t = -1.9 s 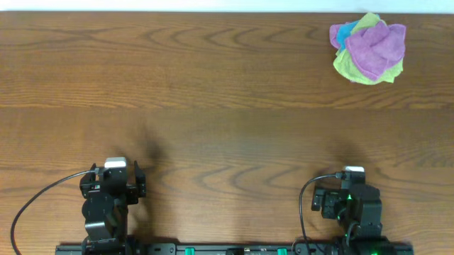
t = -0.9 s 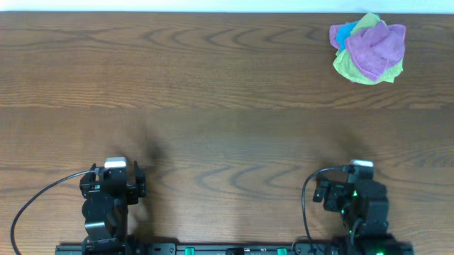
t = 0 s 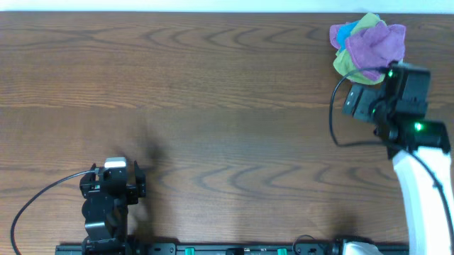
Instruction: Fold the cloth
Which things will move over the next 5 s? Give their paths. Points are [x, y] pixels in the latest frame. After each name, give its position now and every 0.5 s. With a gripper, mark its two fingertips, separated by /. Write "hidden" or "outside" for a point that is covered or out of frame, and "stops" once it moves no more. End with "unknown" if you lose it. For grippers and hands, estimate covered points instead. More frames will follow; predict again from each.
purple cloth: [376, 50] [376, 50] [376, 50] [375, 50] [372, 53] [372, 50] [361, 45] [323, 74] [280, 82] [256, 98] [252, 101]
robot's right gripper: [353, 91]/[392, 103] [370, 59]/[406, 73] [367, 45]/[401, 57] [363, 36]/[394, 45] [367, 47]/[377, 50] [371, 48]/[371, 48] [374, 34]/[374, 34] [326, 73]/[326, 73] [280, 75]/[280, 75] [223, 108]/[254, 92] [253, 83]/[285, 75]

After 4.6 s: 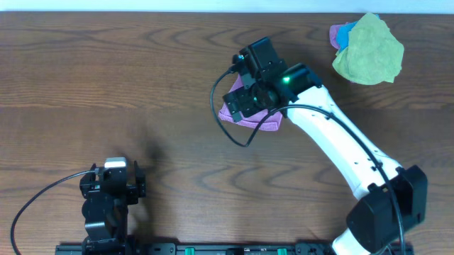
purple cloth: [252, 101] [252, 101] [252, 101] [253, 101] [257, 99] [261, 96] [259, 102] [251, 110] [248, 111] [254, 95] [253, 89]
robot's right gripper: [231, 107]/[263, 92] [254, 78]/[283, 71] [246, 78]/[269, 73] [250, 76]/[271, 71] [262, 74]/[265, 73] [272, 69]/[272, 69] [276, 62]/[276, 62] [254, 77]/[254, 77] [254, 74]/[254, 74] [277, 45]/[277, 45] [236, 44]/[262, 36]

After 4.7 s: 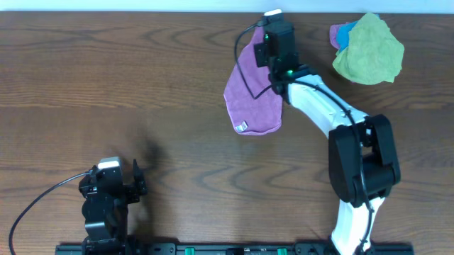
purple cloth: [255, 88] [251, 90] [248, 92] [248, 92] [248, 92] [249, 92] [250, 91] [258, 103] [270, 119] stops
robot's left gripper: [98, 167]/[134, 162] [98, 167]/[134, 162] [100, 165]/[137, 160] [106, 167]/[142, 162] [111, 163]/[145, 157] [115, 158]/[149, 153] [116, 158]/[150, 153] [116, 156]/[150, 152] [120, 156]/[153, 152] [123, 156]/[156, 152] [124, 155]/[157, 153]
robot's right gripper: [265, 36]/[265, 36] [237, 46]/[269, 38] [244, 106]/[279, 98] [234, 133]/[264, 139] [232, 134]/[260, 144] [231, 134]/[257, 145] [248, 137]/[249, 137] [282, 157]/[282, 157] [314, 151]/[326, 156] [269, 119]/[289, 123] [233, 118]/[249, 119]

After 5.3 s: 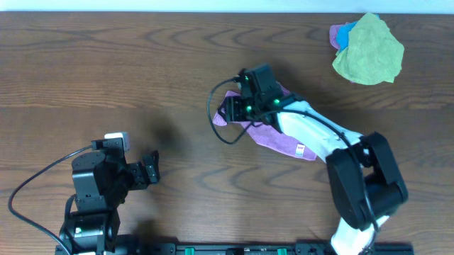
purple cloth: [270, 119] [270, 119] [269, 119] [266, 122] [261, 125] [249, 119] [242, 112] [239, 93] stops
robot's left gripper: [124, 155]/[157, 153] [124, 156]/[157, 153] [124, 156]/[157, 153] [124, 156]/[157, 153] [124, 156]/[157, 153] [124, 156]/[157, 153] [124, 156]/[157, 153] [124, 156]/[157, 153] [124, 155]/[157, 152] [121, 145]/[153, 136] [128, 129]/[158, 118]
robot's right gripper: [216, 109]/[232, 109] [213, 110]/[228, 110] [211, 114]/[225, 114] [219, 120]/[219, 120] [224, 109]/[224, 109] [214, 78]/[214, 78] [210, 73]/[210, 73] [225, 42]/[227, 42] [219, 66]/[245, 63] [270, 92]/[298, 100] [264, 131]/[287, 143]

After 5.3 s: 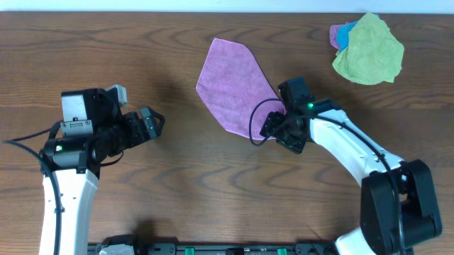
purple cloth: [240, 93] [241, 94] [242, 94] [248, 95] [259, 95] [266, 94] [269, 92] [272, 87] [274, 84] stops
robot's left gripper: [135, 130]/[163, 119] [139, 130]/[166, 119] [139, 133]/[167, 121] [142, 135]/[167, 120] [148, 137]/[172, 120] [168, 130]/[193, 118] [182, 133]/[207, 124] [181, 133]/[207, 124] [182, 131]/[208, 120] [186, 131]/[211, 118] [186, 132]/[211, 118]
robot's right gripper: [263, 133]/[283, 144] [271, 131]/[282, 138] [278, 137]/[278, 137] [296, 101]/[296, 101] [302, 100]/[302, 100] [310, 73]/[310, 73] [297, 52]/[297, 52] [290, 38]/[291, 38] [279, 58]/[302, 63] [267, 93]/[287, 98] [262, 98]/[276, 102]

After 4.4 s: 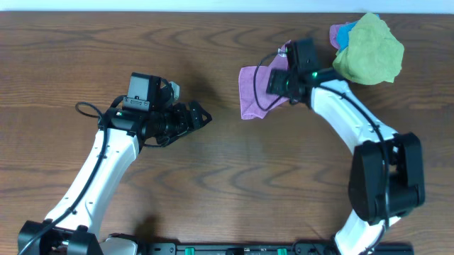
purple cloth: [275, 84] [275, 84] [275, 84] [274, 86] [268, 102] [262, 119] [262, 119] [262, 119] [263, 120] [265, 121] [272, 130]
robot's left gripper: [186, 131]/[211, 118] [186, 131]/[211, 118] [186, 132]/[211, 119] [186, 132]/[211, 119] [186, 125]/[211, 113] [187, 121]/[211, 109] stops
robot's right gripper: [269, 86]/[291, 91] [263, 98]/[277, 102] [260, 97]/[273, 101] [258, 100]/[258, 100] [257, 119]/[257, 119] [246, 144]/[269, 148] [264, 98]/[282, 101] [262, 95]/[276, 99] [264, 95]/[268, 96] [279, 110]/[279, 110] [317, 158]/[317, 158]

